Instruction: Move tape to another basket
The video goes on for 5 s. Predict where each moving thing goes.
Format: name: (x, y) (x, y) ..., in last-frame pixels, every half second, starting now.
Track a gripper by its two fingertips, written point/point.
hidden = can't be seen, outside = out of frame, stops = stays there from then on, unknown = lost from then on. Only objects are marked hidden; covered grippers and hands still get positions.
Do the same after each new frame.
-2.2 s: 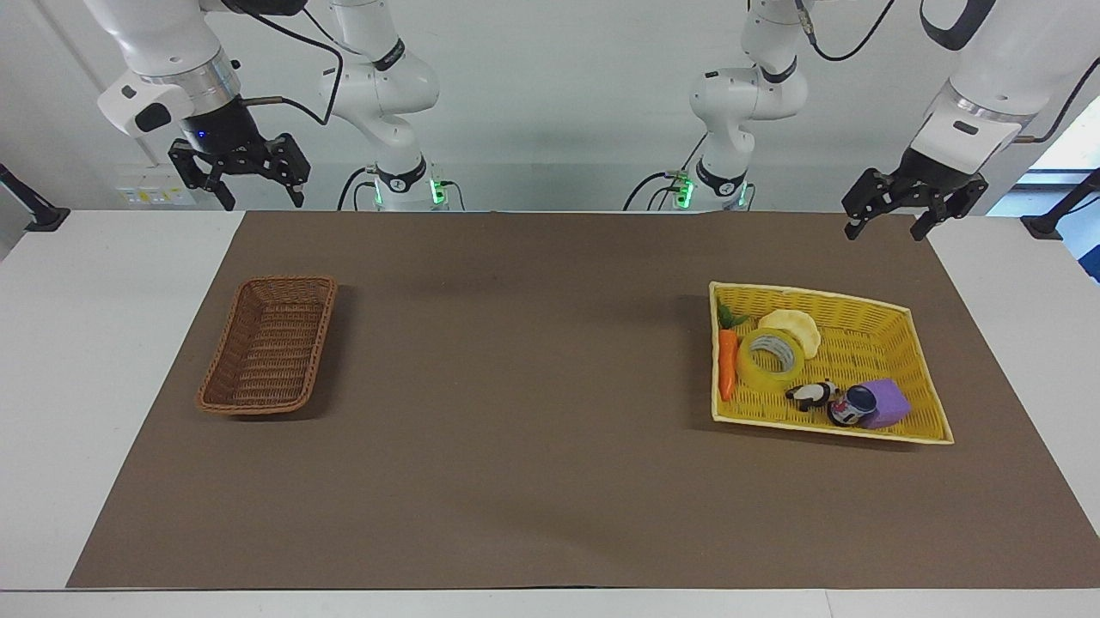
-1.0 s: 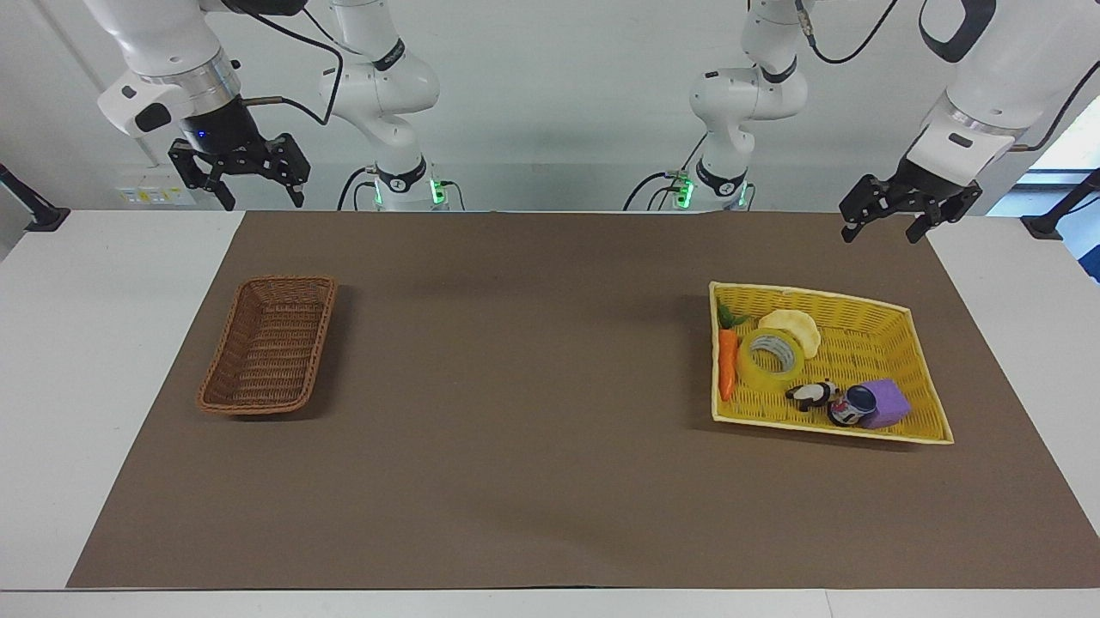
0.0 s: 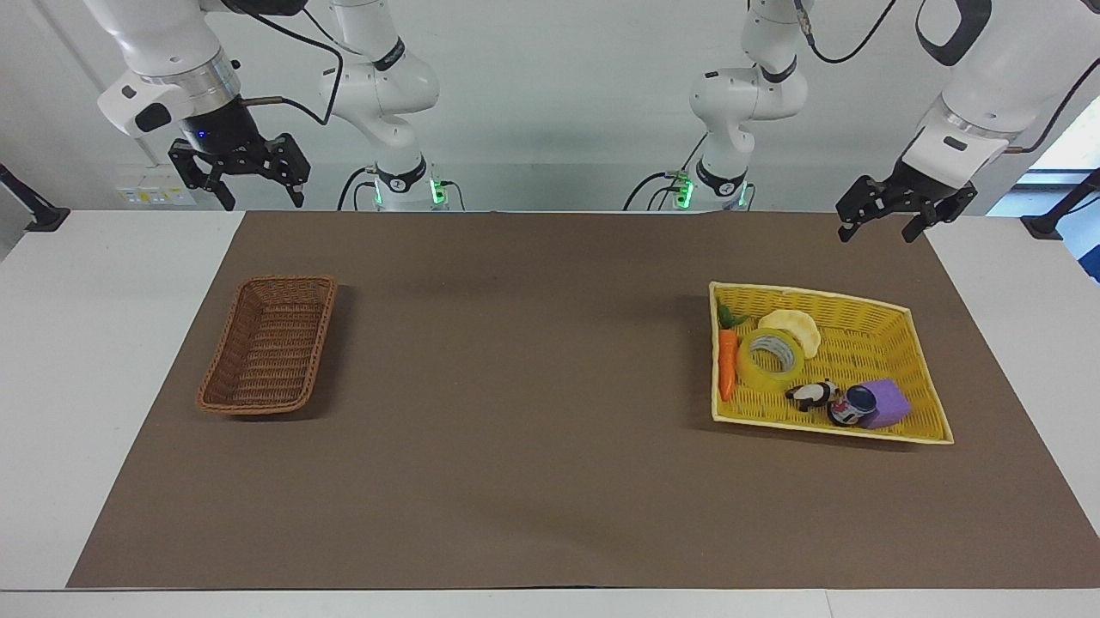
yellow tape roll: (770, 359) (770, 359) (770, 359) (770, 359) (770, 359) (770, 359) (772, 358) (779, 354) (792, 343) (808, 309) (773, 282)
robot's left gripper: (848, 237)/(907, 237) (831, 260)/(888, 259) (812, 296)/(866, 295) (802, 324)/(851, 324) (785, 349)/(832, 349) (776, 359)/(820, 359) (783, 362)/(806, 362) (791, 363)/(801, 363) (810, 354)/(822, 354) (840, 307)/(853, 307) (796, 289)/(808, 288)
robot's right gripper: (233, 206)/(298, 202) (233, 206)/(298, 202) (233, 206)/(298, 202) (233, 206)/(298, 202) (233, 206)/(298, 202) (233, 206)/(297, 202) (233, 205)/(297, 202) (236, 206)/(300, 203) (248, 212)/(311, 207) (321, 227)/(380, 219) (392, 223)/(449, 214)

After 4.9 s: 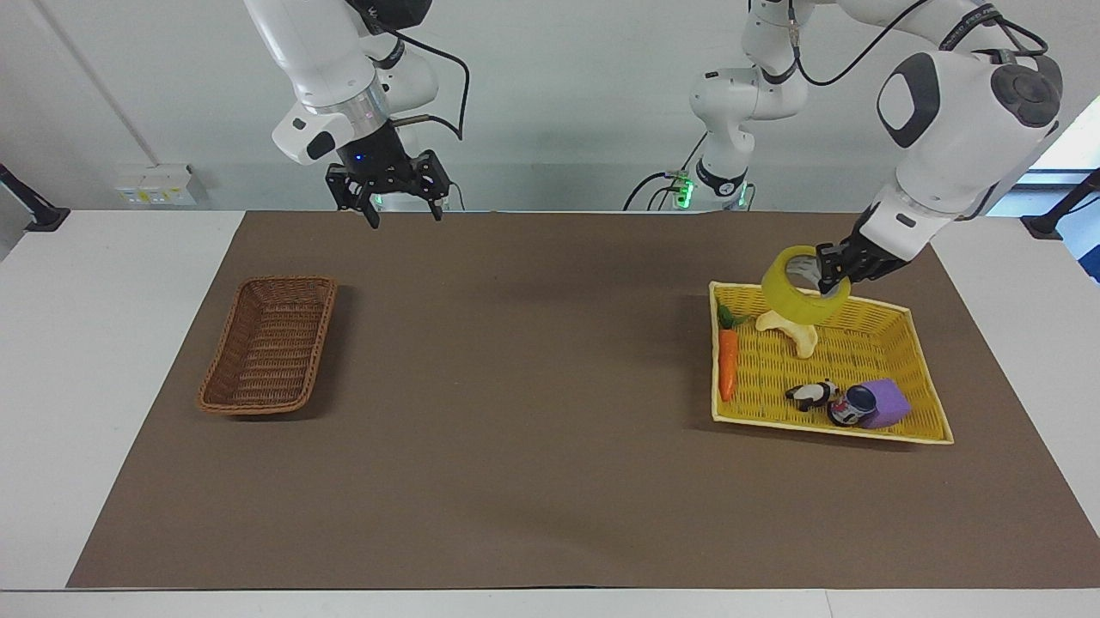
yellow tape roll: (804, 285) (696, 274) (610, 263) (595, 282) (581, 268) (571, 249) (567, 247) (564, 252) (559, 251) (555, 251) (548, 247)
robot's left gripper: (824, 290)/(836, 290) (721, 281)/(733, 280) (630, 269)/(642, 269) (614, 287)/(625, 287) (601, 275)/(612, 275) (589, 252)/(601, 253) (587, 249)/(598, 250) (584, 256)/(595, 256) (578, 253)/(590, 254) (574, 252)/(586, 253) (566, 247)/(607, 251)
robot's right gripper: (381, 223)/(439, 216) (438, 220)/(495, 210) (502, 227)/(558, 216) (514, 236)/(568, 224) (510, 247)/(563, 233) (510, 258)/(563, 243) (508, 260)/(561, 245) (502, 260)/(555, 243) (506, 255)/(551, 238) (519, 252)/(544, 242) (513, 258)/(531, 250)

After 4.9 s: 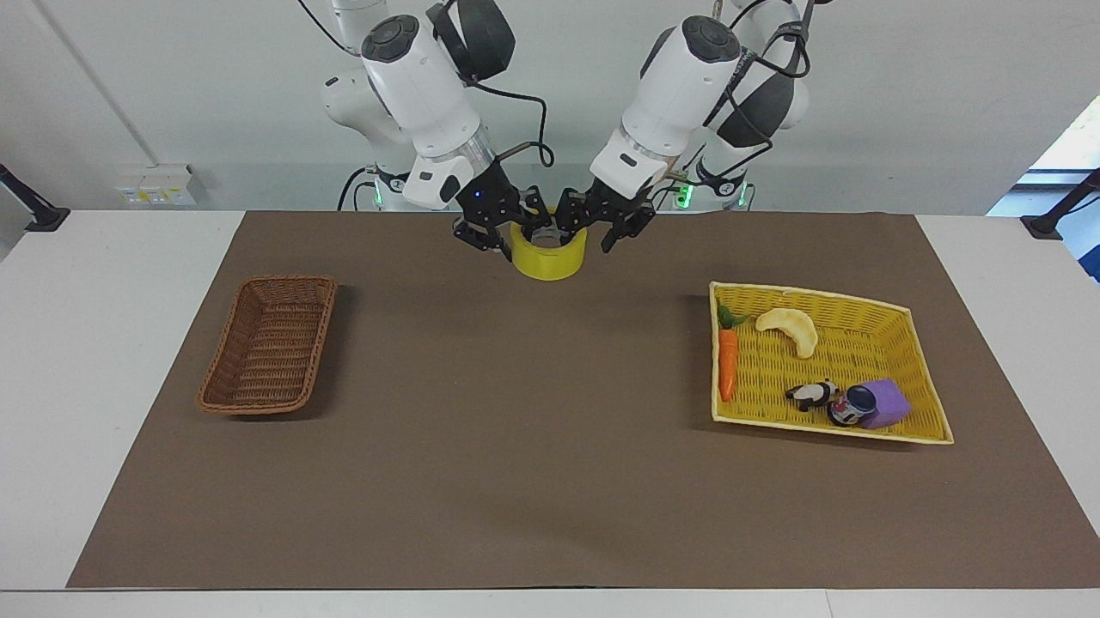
yellow tape roll: (548, 247) (546, 245) (543, 243) (540, 241) (537, 239) (518, 250) (488, 266) (455, 269) (357, 278) (302, 295) (261, 327)
robot's left gripper: (566, 247)/(601, 250) (559, 242)/(607, 248) (588, 228)/(630, 236) (643, 229)/(685, 232) (731, 254)/(778, 251) (803, 246)/(860, 245) (842, 221)/(901, 221) (840, 219)/(899, 219) stops
robot's right gripper: (513, 257)/(531, 250) (505, 261)/(523, 251) (507, 260)/(522, 252) (507, 260)/(522, 252) (506, 261)/(521, 253) (495, 269)/(510, 261) (495, 269)/(510, 261) (455, 287)/(471, 280) (299, 285)/(316, 282) (254, 309)/(270, 305) (229, 343)/(245, 339)

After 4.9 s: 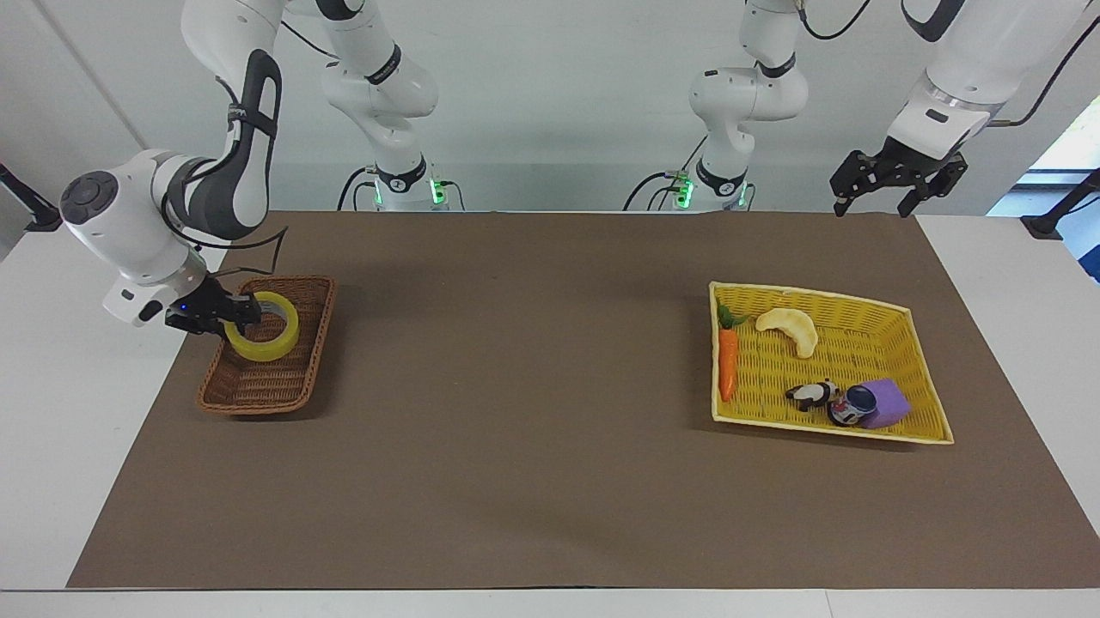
robot's right gripper: (229, 339)/(245, 335) (228, 345)/(255, 338) (204, 346)/(258, 333) (268, 297)/(325, 295) (342, 223)/(400, 228) (278, 163)/(339, 171) (246, 173)/(308, 180) (236, 175)/(297, 182) (232, 185)/(291, 193) stops

